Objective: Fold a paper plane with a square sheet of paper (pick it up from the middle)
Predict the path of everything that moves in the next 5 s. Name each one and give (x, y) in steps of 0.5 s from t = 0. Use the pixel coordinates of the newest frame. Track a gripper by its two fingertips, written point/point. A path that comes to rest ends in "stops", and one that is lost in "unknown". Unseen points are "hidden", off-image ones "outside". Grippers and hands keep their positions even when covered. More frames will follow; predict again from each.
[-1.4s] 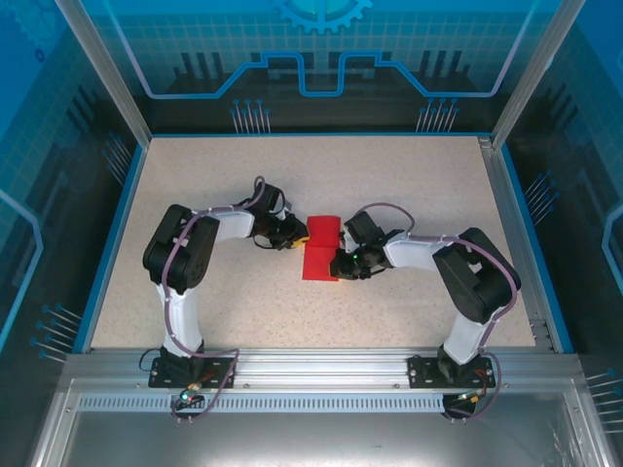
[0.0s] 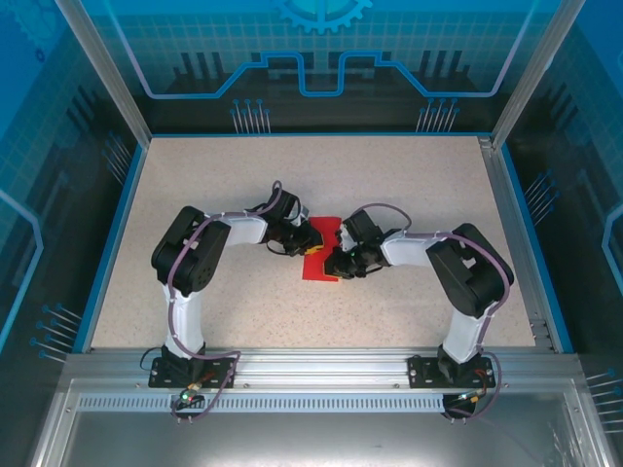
red folded paper: (322, 249) (321, 248) (321, 248) (320, 247) (320, 247) (318, 243) (326, 246) (338, 250) (344, 256) stops
robot's left gripper: (319, 248)/(322, 246) (317, 248)/(320, 246) (317, 247)/(322, 244) (317, 246)/(322, 243) (316, 247)/(322, 244) (308, 235)/(315, 230) (277, 225)/(288, 218) (256, 232)/(271, 224) (238, 246)/(254, 235) (297, 230)/(309, 224) (325, 241)/(335, 235)
robot's right gripper: (326, 273)/(329, 274) (337, 283)/(340, 284) (337, 261)/(345, 265) (332, 258)/(337, 260) (329, 256)/(335, 259) (326, 252)/(328, 253) (348, 225)/(349, 226) (385, 229)/(389, 228) (321, 271)/(335, 263) (340, 254)/(344, 255) (325, 270)/(328, 271)

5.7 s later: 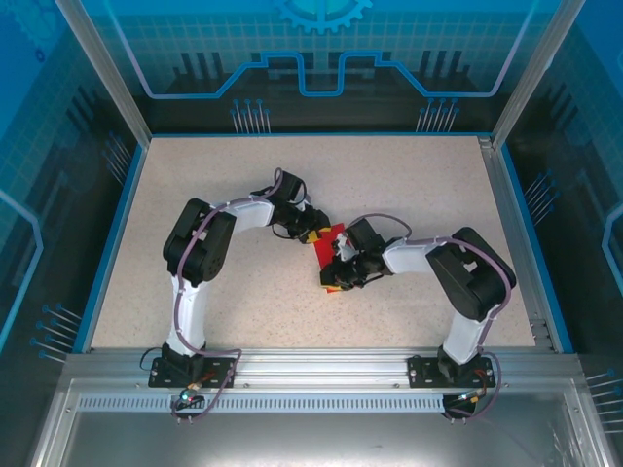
robot's right gripper: (320, 285)/(325, 286) (339, 281)/(347, 283) (359, 268)/(370, 274) (351, 273)/(362, 279) (350, 273)/(360, 279) (344, 262)/(356, 268) (338, 286)/(351, 292) (331, 282)/(343, 291) (330, 282)/(343, 291) (333, 259)/(346, 269) (335, 248)/(347, 255)

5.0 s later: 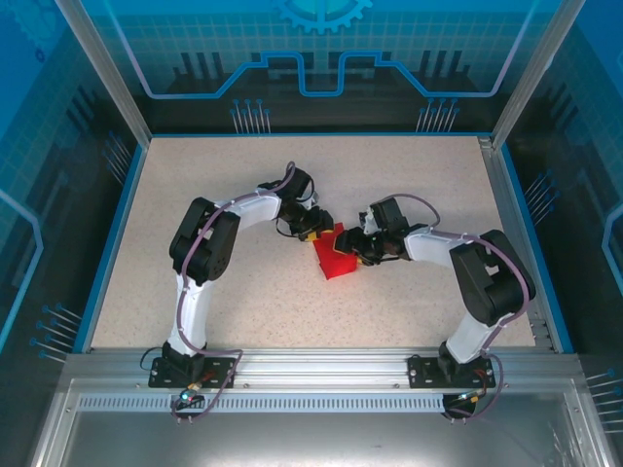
robot's left gripper: (319, 238)/(331, 233) (318, 239)/(331, 233) (317, 235)/(330, 231) (327, 271)/(334, 270) (320, 275)/(334, 273) (334, 284)/(350, 294) (328, 274)/(344, 287) (336, 276)/(338, 277) (331, 272)/(331, 272) (323, 269)/(324, 269) (324, 268)/(324, 268)
robot's right gripper: (335, 248)/(347, 256) (342, 252)/(347, 256) (343, 259)/(345, 260) (340, 258)/(345, 262) (341, 261)/(344, 263) (340, 257)/(342, 258) (340, 257)/(343, 259) (341, 257)/(344, 259) (344, 253)/(351, 258) (344, 243)/(347, 245) (329, 244)/(332, 246)

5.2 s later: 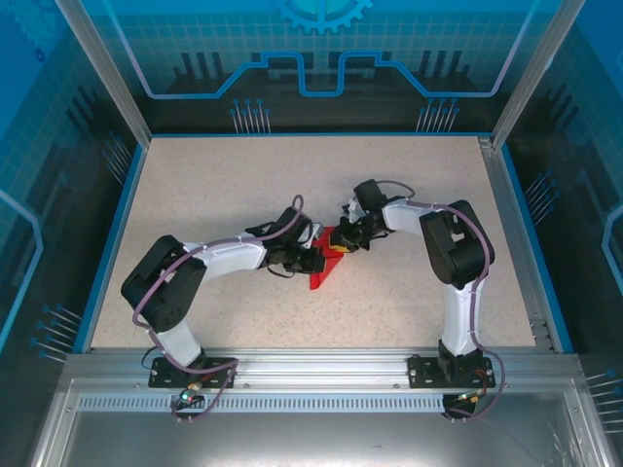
robot's right gripper: (330, 247)/(333, 248) (331, 248)/(334, 249) (331, 248)/(334, 249) (331, 248)/(334, 249) (331, 248)/(334, 249) (334, 234)/(340, 236) (339, 265)/(340, 266) (317, 280)/(317, 280) (315, 281)/(315, 281) (313, 282)/(313, 282) (316, 274)/(316, 275)

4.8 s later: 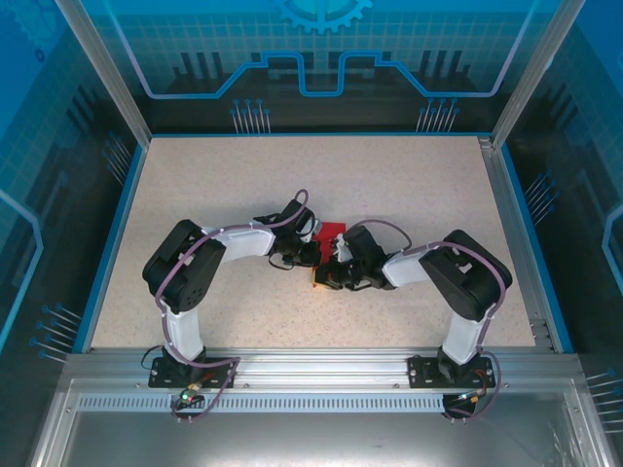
robot's right gripper: (313, 280)/(314, 280) (321, 269)/(321, 270) (323, 274)/(323, 275) (326, 259)/(326, 259) (328, 264)/(328, 265) (333, 252)/(333, 252) (337, 258)/(338, 259) (339, 248)/(339, 249) (345, 248)/(346, 249) stops

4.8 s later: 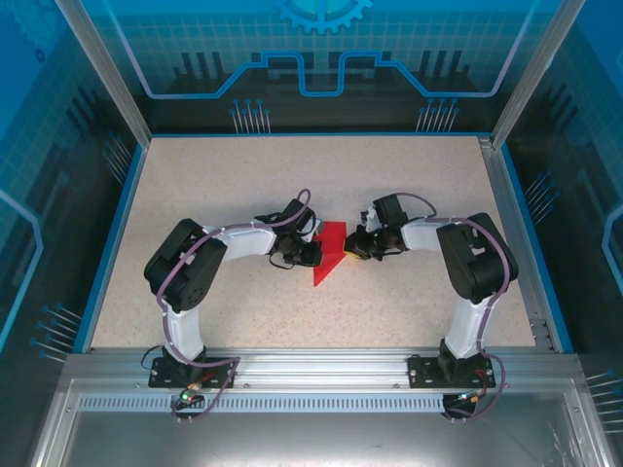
robot's left gripper: (316, 262)/(317, 263) (316, 262)/(318, 263) (311, 261)/(322, 263) (323, 258)/(330, 256) (321, 276)/(327, 275) (318, 281)/(323, 280) stops
robot's right gripper: (344, 250)/(346, 251) (333, 246)/(334, 247) (335, 255)/(336, 255) (335, 255)/(336, 255) (335, 255)/(336, 255) (335, 254)/(337, 255) (323, 253)/(323, 254) (335, 258)/(335, 259) (350, 243)/(351, 245) (327, 259)/(328, 259) (330, 263)/(330, 263)

